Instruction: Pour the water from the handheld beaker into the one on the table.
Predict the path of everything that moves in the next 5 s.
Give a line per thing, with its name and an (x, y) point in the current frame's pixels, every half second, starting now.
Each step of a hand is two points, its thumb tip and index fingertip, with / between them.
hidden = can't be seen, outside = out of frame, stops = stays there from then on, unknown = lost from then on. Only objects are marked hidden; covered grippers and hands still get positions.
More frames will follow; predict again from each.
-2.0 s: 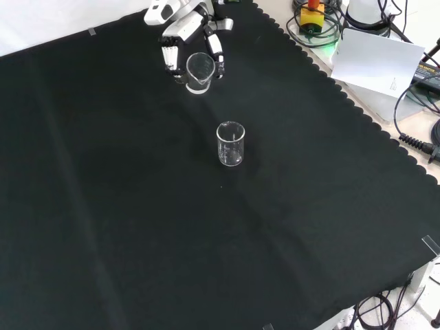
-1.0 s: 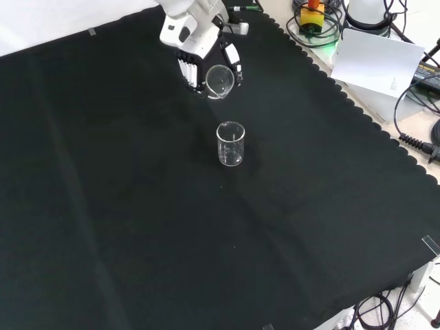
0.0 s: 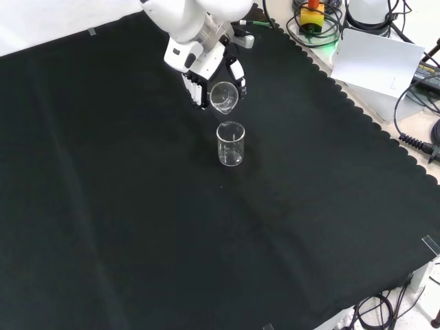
clear glass beaker: (223, 97) (224, 101) (226, 101) (227, 103) (227, 103) (228, 104) (230, 104) (231, 105) stops
white and black robot hand: (242, 95)/(205, 105) (243, 97)/(206, 110) (246, 97)/(208, 113) (247, 98)/(209, 115) (247, 98)/(209, 115) (248, 99)/(210, 116) (250, 99)/(212, 117) (251, 100)/(213, 118) (251, 102)/(213, 119) stops

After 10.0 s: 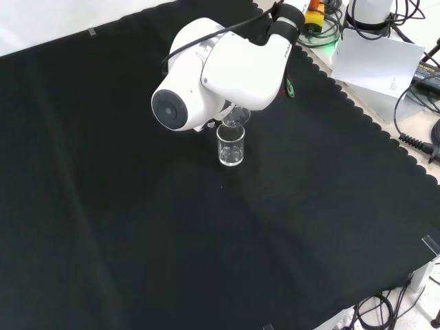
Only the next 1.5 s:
clear glass beaker: (235, 108) (234, 107) (232, 106) (227, 103)
white and black robot hand: (254, 105)/(217, 124) (254, 105)/(216, 123) (252, 104)/(214, 122) (247, 100)/(208, 117)

